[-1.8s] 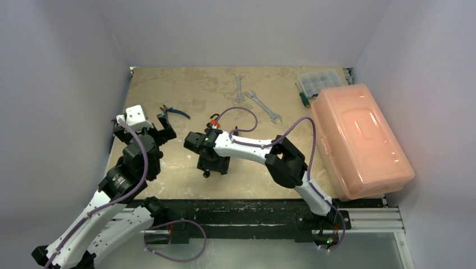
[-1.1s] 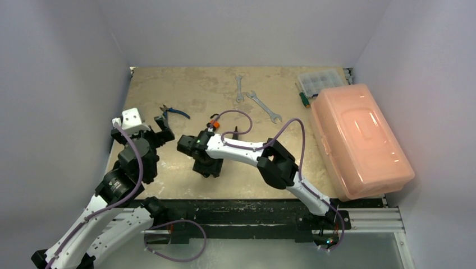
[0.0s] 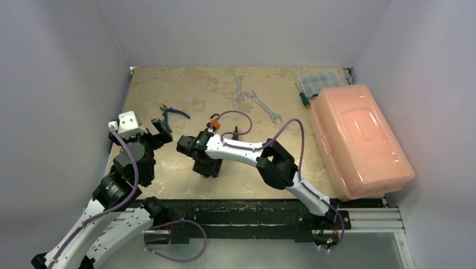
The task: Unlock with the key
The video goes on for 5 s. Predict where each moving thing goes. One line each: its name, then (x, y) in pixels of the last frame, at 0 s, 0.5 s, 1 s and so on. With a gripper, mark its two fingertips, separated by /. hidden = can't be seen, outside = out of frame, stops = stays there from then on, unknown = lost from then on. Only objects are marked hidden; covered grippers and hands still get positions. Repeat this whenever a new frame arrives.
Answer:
robot's left gripper: (136, 127)/(163, 120) (137, 127)/(163, 120) (142, 126)/(168, 121) (148, 123)/(174, 122) (150, 116)/(175, 123) (198, 116)/(216, 130) (212, 109)/(225, 121) (219, 104)/(230, 113) (224, 103)/(230, 108) stops
robot's right gripper: (203, 172)/(215, 176) (207, 173)/(213, 174) (208, 170)/(213, 171) (202, 146)/(207, 149) (214, 113)/(219, 117) (226, 99)/(230, 103) (228, 103)/(232, 107) (227, 104)/(231, 107) (226, 105)/(230, 108) (227, 103)/(231, 107) (224, 98)/(237, 110)

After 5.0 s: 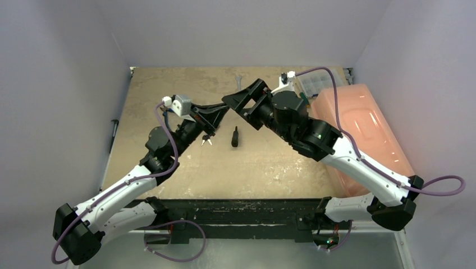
black-headed key: (231, 104) (235, 106) (237, 105) (237, 106) (237, 107) (237, 108) (229, 112) (209, 129) (207, 132) stops
robot's left gripper: (227, 105)/(228, 105) (232, 109)/(232, 110) (234, 109)/(235, 110) (231, 107)/(237, 113) (235, 109)/(238, 112) (236, 109)/(237, 110) (226, 116)/(227, 117) (209, 130)/(210, 131) (204, 136)/(205, 137) stops
robot's right gripper: (225, 97)/(238, 109) (238, 88)/(248, 100) (239, 96)/(240, 97) (241, 99)/(241, 99) (240, 100)/(241, 100) (239, 99)/(240, 100) (233, 96)/(250, 110) (241, 111)/(260, 119) (234, 126)/(252, 131) (230, 133)/(246, 136) (233, 137)/(243, 138)

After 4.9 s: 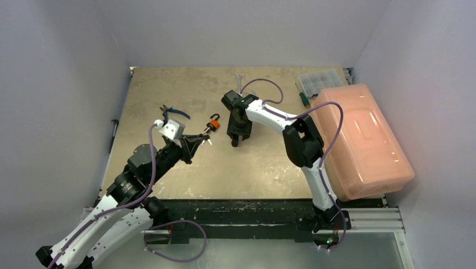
black-headed key: (205, 134) (205, 134) (209, 134) (219, 134) (231, 138) (239, 144) (242, 149) (246, 149) (248, 148) (249, 148) hidden
black padlock: (235, 137) (235, 137) (245, 135) (256, 135) (260, 138) (257, 142) stops
robot's left gripper: (201, 137)/(202, 137) (201, 137)/(202, 138) (204, 135)/(206, 136) (216, 136)/(217, 136) (233, 143)/(234, 144) (236, 145)/(237, 145) (240, 152)/(241, 152) (243, 151)/(244, 152) (245, 149)/(246, 150) stops
robot's right gripper: (233, 137)/(243, 139) (234, 137)/(240, 138) (243, 138)/(249, 139) (257, 131)/(263, 135) (258, 138)/(264, 142) stops

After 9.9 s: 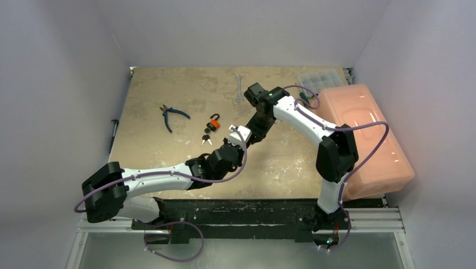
black-headed key: hidden (242, 142) (245, 138) (248, 133) (250, 131) (250, 131) (249, 131) (249, 131) (249, 131) (250, 133) (253, 135)
black padlock: (253, 138) (248, 135) (249, 128) (252, 122) (255, 118) (255, 119) (254, 119) (254, 120) (254, 120) (255, 120) (258, 120)
robot's left gripper: (243, 145)/(245, 146) (238, 142)/(248, 147) (223, 138)/(245, 143) (234, 135)/(255, 138) (240, 127)/(261, 129) (248, 125)/(260, 128) (244, 125)/(256, 130) (246, 127)/(257, 133) (247, 127)/(258, 134) (246, 129)/(263, 143) (242, 137)/(252, 153)
robot's right gripper: (246, 139)/(252, 143) (244, 139)/(249, 143) (247, 127)/(252, 132) (251, 119)/(256, 124) (250, 118)/(255, 122) (250, 119)/(254, 122) (245, 114)/(258, 122) (246, 119)/(255, 124) (245, 121)/(250, 123) (245, 123)/(250, 125) (251, 122)/(255, 122)

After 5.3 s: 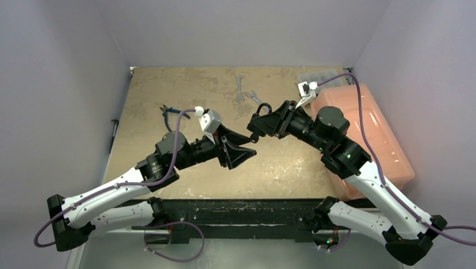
robot's left gripper: (250, 140)/(256, 151) (252, 137)/(260, 152) (251, 133)/(263, 148) (245, 134)/(255, 146) (252, 136)/(260, 146) (254, 135)/(258, 140) (254, 134)/(257, 138) (251, 134)/(255, 137) (247, 132)/(251, 134) (242, 130)/(249, 135) (227, 126)/(245, 142)

